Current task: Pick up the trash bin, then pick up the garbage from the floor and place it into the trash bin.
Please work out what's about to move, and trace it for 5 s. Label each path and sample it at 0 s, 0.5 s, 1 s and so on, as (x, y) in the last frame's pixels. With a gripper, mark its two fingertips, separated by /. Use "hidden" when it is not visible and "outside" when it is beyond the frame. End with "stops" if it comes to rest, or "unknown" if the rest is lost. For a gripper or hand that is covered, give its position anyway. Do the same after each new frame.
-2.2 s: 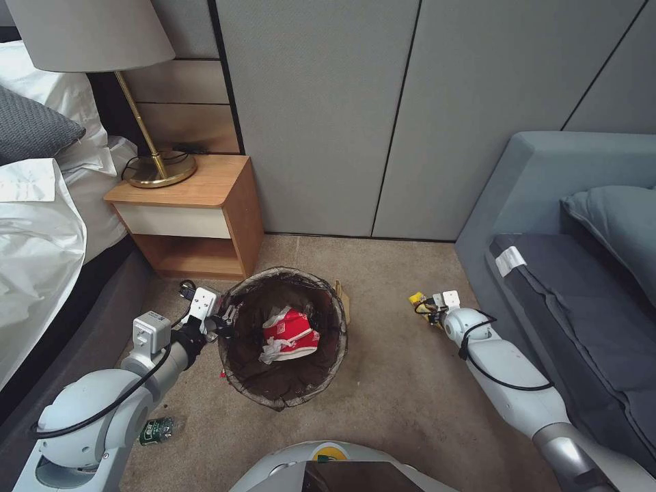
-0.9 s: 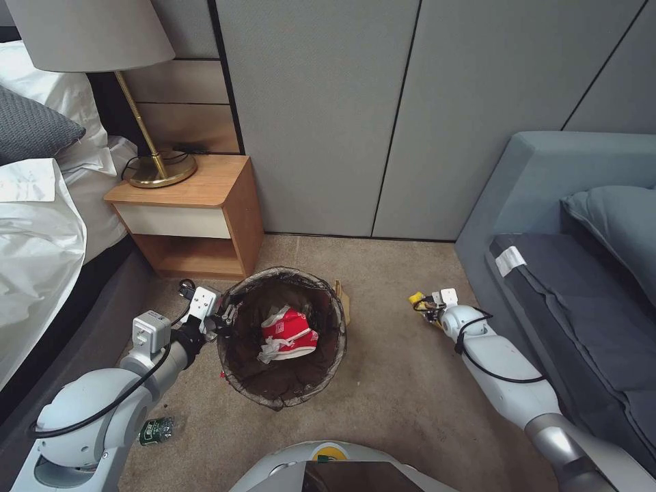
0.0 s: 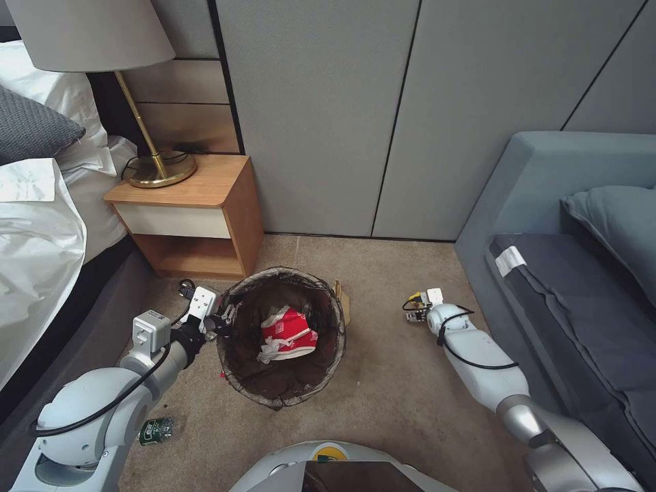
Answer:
round trash bin with dark liner: (281, 337) (280, 336) (280, 336) (280, 336) (279, 336) (278, 335) (277, 332) (275, 329) stops
yellow snack wrapper: (424, 310) (424, 309) (423, 307) (428, 309) (435, 286) (395, 237) (329, 233) (277, 253) (261, 283) (258, 295) (260, 298)
robot's right gripper: (439, 310)/(411, 312) (437, 315)/(413, 317) (432, 316)/(423, 317) (433, 315)/(433, 315) (439, 296)/(438, 296) (422, 261)/(422, 261) (361, 229)/(361, 229) (280, 278)/(279, 278) (272, 304)/(271, 304) (270, 316)/(270, 316) (272, 307)/(263, 316)

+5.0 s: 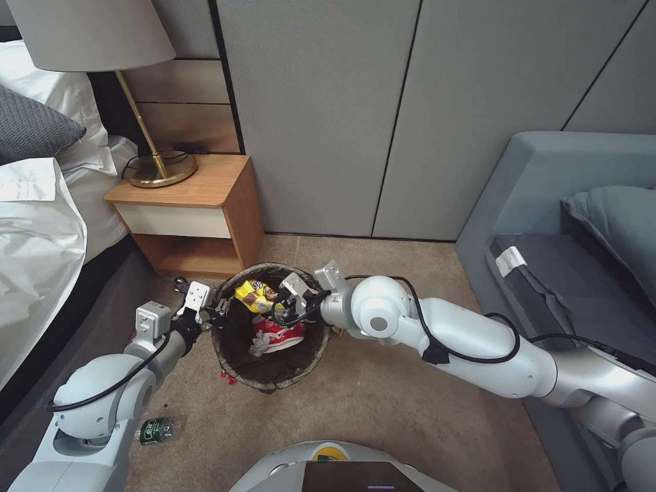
yellow snack wrapper: (260, 298) (273, 330) (272, 330) (270, 328) (272, 331) (273, 333) stops
robot's right gripper: (272, 307)/(263, 316) (282, 292)/(257, 315) (287, 263)/(255, 289) (401, 207)/(366, 214) (449, 241)/(411, 243) (446, 264)/(406, 266) (441, 267)/(403, 268) (435, 269)/(398, 270) (396, 281)/(365, 279) (381, 298)/(352, 296) (357, 300)/(330, 298)

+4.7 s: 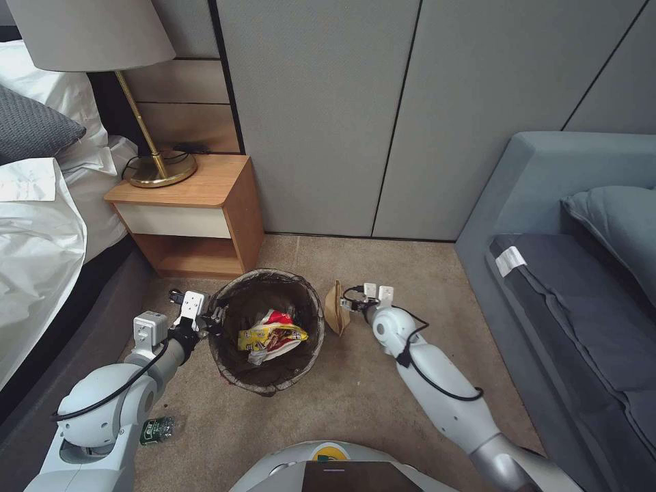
brown paper bag: (337, 307) (337, 307) (337, 307) (337, 307) (336, 307) (336, 307) (335, 307) (335, 308) (340, 309) (345, 307) (346, 292)
robot's right gripper: (367, 300)/(339, 297) (358, 301)/(330, 299) (363, 300)/(336, 299) (353, 298)/(327, 299) (351, 303)/(325, 304) (354, 305)/(329, 306) (348, 306)/(322, 308) (345, 307)/(326, 309) (340, 307)/(336, 308) (342, 306)/(342, 306) (342, 290)/(342, 290)

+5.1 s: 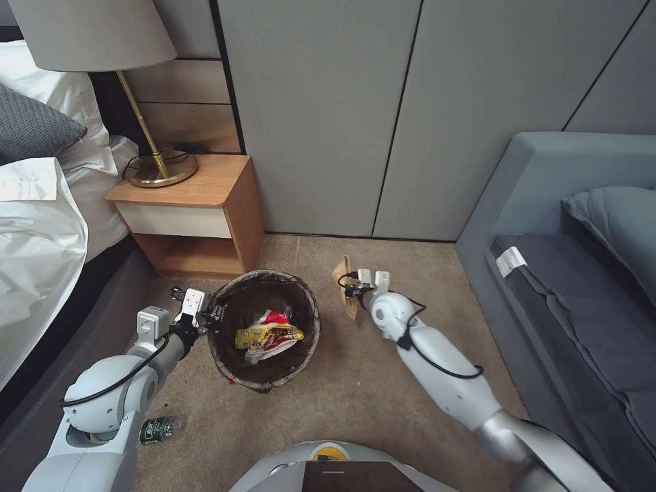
brown paper bag: (346, 288) (364, 262) (300, 228) (251, 233) (254, 271) (255, 304) (243, 312) (238, 319) (251, 321) (255, 319) (260, 312)
robot's right gripper: (342, 288)/(342, 288) (365, 260)/(365, 260) (314, 220)/(314, 220) (241, 243)/(240, 243) (252, 286)/(252, 286) (254, 306)/(254, 306) (241, 312)/(241, 312) (242, 306)/(227, 313) (268, 281)/(235, 295) (326, 220)/(292, 230) (440, 215)/(401, 216)

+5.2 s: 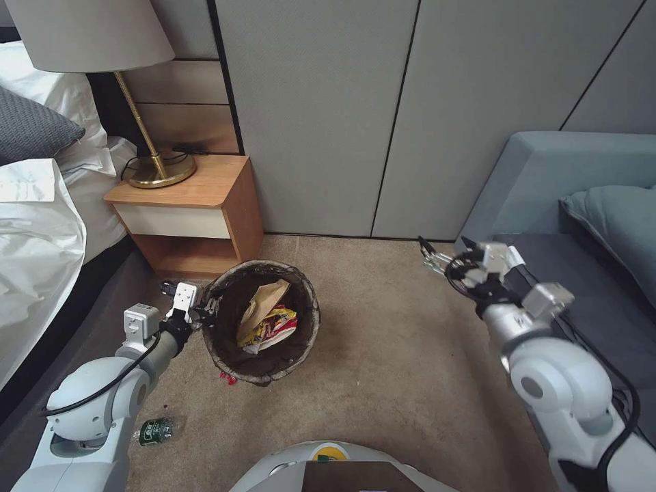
round trash bin with dark liner: (261, 322) (282, 320) (285, 320) (284, 320) stops
yellow snack wrapper: (270, 324) (290, 318) (293, 317) (292, 317) stops
brown paper bag: (261, 310) (282, 301) (286, 300) (285, 300) stops
red and white wrapper: (273, 329) (293, 322) (297, 321) (296, 321) stops
robot's left gripper: (227, 285)/(227, 285) (244, 276)/(244, 276) (246, 276)/(247, 276) (245, 276)/(245, 276) stops
robot's right gripper: (465, 240)/(424, 239) (477, 265)/(434, 261) (470, 267)/(428, 263) (467, 269)/(425, 265) (465, 270)/(423, 266) (464, 269)/(422, 266) (461, 270)/(419, 266) stops

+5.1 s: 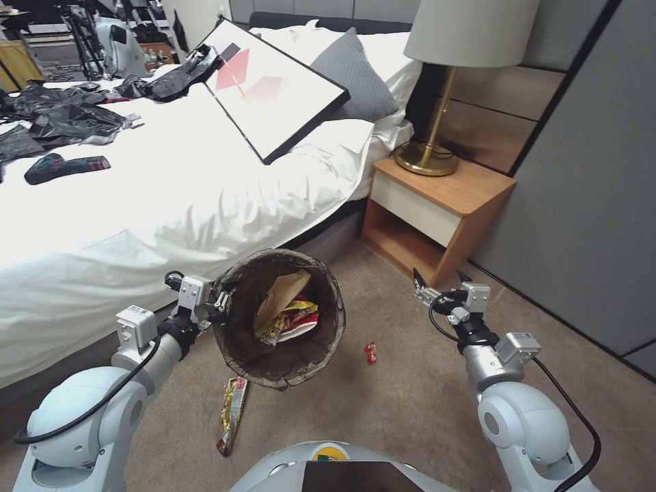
robot's right gripper: (457, 272)/(416, 270) (454, 274)/(413, 272) (450, 284)/(409, 281) (415, 312)/(380, 308) (391, 330)/(360, 326) (418, 347)/(385, 341) (411, 362)/(379, 357) (417, 366)/(385, 360) (417, 363)/(385, 358) (412, 364)/(381, 359) (405, 364)/(389, 362)

